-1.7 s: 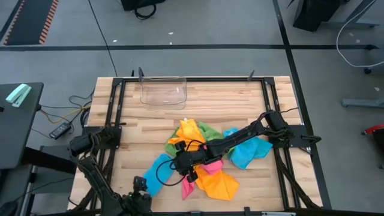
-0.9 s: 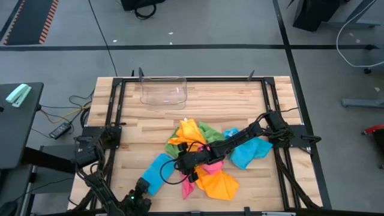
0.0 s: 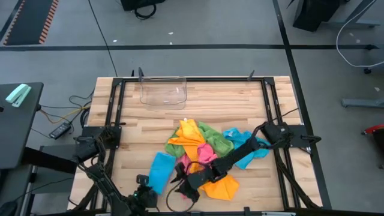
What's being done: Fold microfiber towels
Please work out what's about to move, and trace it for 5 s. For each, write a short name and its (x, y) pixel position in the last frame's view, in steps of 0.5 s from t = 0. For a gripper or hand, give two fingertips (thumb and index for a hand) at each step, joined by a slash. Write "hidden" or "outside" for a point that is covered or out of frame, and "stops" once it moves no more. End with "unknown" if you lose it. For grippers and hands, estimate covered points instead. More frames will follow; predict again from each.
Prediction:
blue microfiber towel: (160, 173) (161, 173) (164, 172) (165, 172) (163, 169) (163, 170) (167, 174) (167, 172) (170, 172) (173, 170) (175, 168)
robot's left gripper: (152, 188)/(152, 188) (154, 189)/(155, 189) (159, 185)/(159, 186) (161, 183)/(161, 184) (156, 176)/(157, 181) (146, 172)/(147, 181) (151, 173)/(152, 181) (151, 167)/(155, 178) (160, 164)/(165, 178) (178, 169)/(180, 185) (178, 171)/(182, 188)
robot's right gripper: (175, 191)/(170, 182) (168, 190)/(163, 179) (166, 183)/(160, 174) (164, 183)/(162, 178) (160, 176)/(160, 175) (161, 174)/(161, 173) (165, 174)/(165, 173) (164, 170)/(164, 168) (166, 173)/(165, 172) (172, 175)/(172, 174) (176, 168)/(176, 166)

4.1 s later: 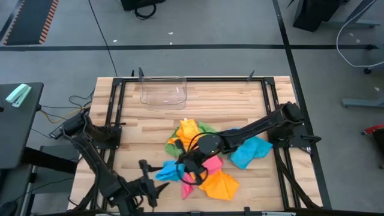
blue microfiber towel: (171, 172) (173, 169) (175, 167) (177, 166) (178, 169) (178, 172) (172, 173) (166, 171) (165, 170) (166, 173) (166, 169)
robot's left gripper: (166, 168)/(170, 183) (178, 170)/(181, 187) (178, 168)/(183, 184) (181, 163)/(185, 172) (179, 166)/(179, 167) (179, 168)/(180, 171) (171, 177)/(172, 179) (162, 176)/(163, 177) (160, 180)/(161, 181) (161, 183)/(161, 184) (158, 178)/(159, 178)
robot's right gripper: (169, 173)/(168, 172) (174, 174)/(174, 173) (176, 167)/(176, 166) (175, 162)/(175, 161) (177, 169)/(177, 167) (175, 166)/(175, 165) (171, 170)/(170, 169) (166, 165)/(165, 164) (163, 162)/(163, 161) (165, 169)/(165, 168) (165, 161)/(165, 160)

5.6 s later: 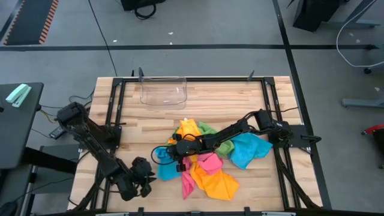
robot's left gripper: (155, 175)/(156, 180) (165, 172)/(166, 177) (164, 170)/(165, 172) (164, 171)/(164, 172) (164, 171)/(164, 172) (164, 170)/(164, 172) (164, 172)/(164, 174) (166, 158)/(166, 159) (164, 157)/(164, 158) (166, 160)/(166, 160) (165, 165)/(165, 166)

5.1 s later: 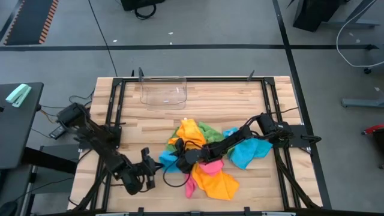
robot's left gripper: (164, 165)/(165, 166) (165, 158)/(166, 159) (167, 157)/(167, 158) (166, 158)/(166, 159) (166, 158)/(166, 159) (166, 160)/(166, 161) (166, 161)/(166, 161) (165, 161)/(166, 162) (167, 162)/(167, 163) (170, 162)/(170, 164) (170, 168)/(171, 169)
robot's right gripper: (171, 157)/(170, 156) (173, 161)/(171, 157) (174, 166)/(170, 159) (175, 167)/(171, 158) (176, 168)/(172, 158) (176, 168)/(172, 158) (175, 171)/(170, 159) (176, 180)/(171, 167) (178, 182)/(175, 169) (175, 184)/(171, 171) (178, 180)/(173, 166)

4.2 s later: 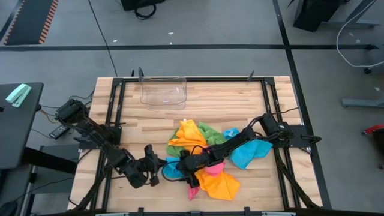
blue microfiber towel: (173, 167) (173, 168) (172, 168) (172, 168) (172, 168) (172, 169) (172, 170) (172, 172) (172, 174) stops
robot's left gripper: (168, 162)/(168, 164) (171, 163)/(171, 164) (169, 173)/(169, 174) (167, 176)/(167, 177) (167, 175)/(167, 177) (168, 173)/(167, 176) (168, 158)/(168, 160) (163, 180)/(162, 181) (167, 180)/(167, 180) (164, 182)/(164, 183) (164, 184)/(164, 184)
robot's right gripper: (179, 180)/(176, 167) (176, 185)/(171, 172) (176, 178)/(173, 165) (176, 176)/(174, 164) (175, 173)/(174, 160) (177, 175)/(175, 161) (181, 180)/(180, 166) (183, 184)/(182, 170) (180, 187)/(178, 173) (185, 186)/(182, 173) (177, 195)/(172, 181)

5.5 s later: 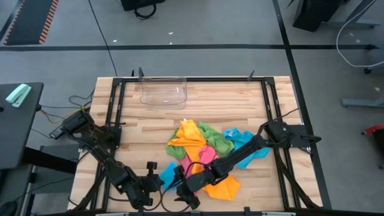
blue microfiber towel: (169, 176) (169, 176) (169, 175) (168, 174) (165, 160) (164, 126) (164, 97) (161, 89) (162, 93) (164, 93) (164, 90)
human hand: outside outside outside outside outside outside outside (187, 214)/(193, 207) (179, 211)/(185, 204) stops
robot's left gripper: (164, 183)/(164, 184) (163, 178)/(163, 179) (163, 179)/(163, 180) (158, 181)/(158, 181) (152, 184)/(152, 185) (161, 169)/(161, 170) (166, 147)/(166, 147) (165, 141)/(165, 141) (166, 124)/(166, 125) (166, 109)/(167, 110) (163, 96)/(165, 102)
robot's right gripper: (174, 200)/(168, 186) (175, 189)/(169, 180) (174, 180)/(169, 173) (173, 178)/(172, 177) (169, 166)/(169, 165) (166, 125)/(166, 124) (170, 94)/(170, 93) (162, 89)/(162, 88) (167, 93)/(166, 92) (167, 94)/(166, 93) (168, 88)/(167, 87)

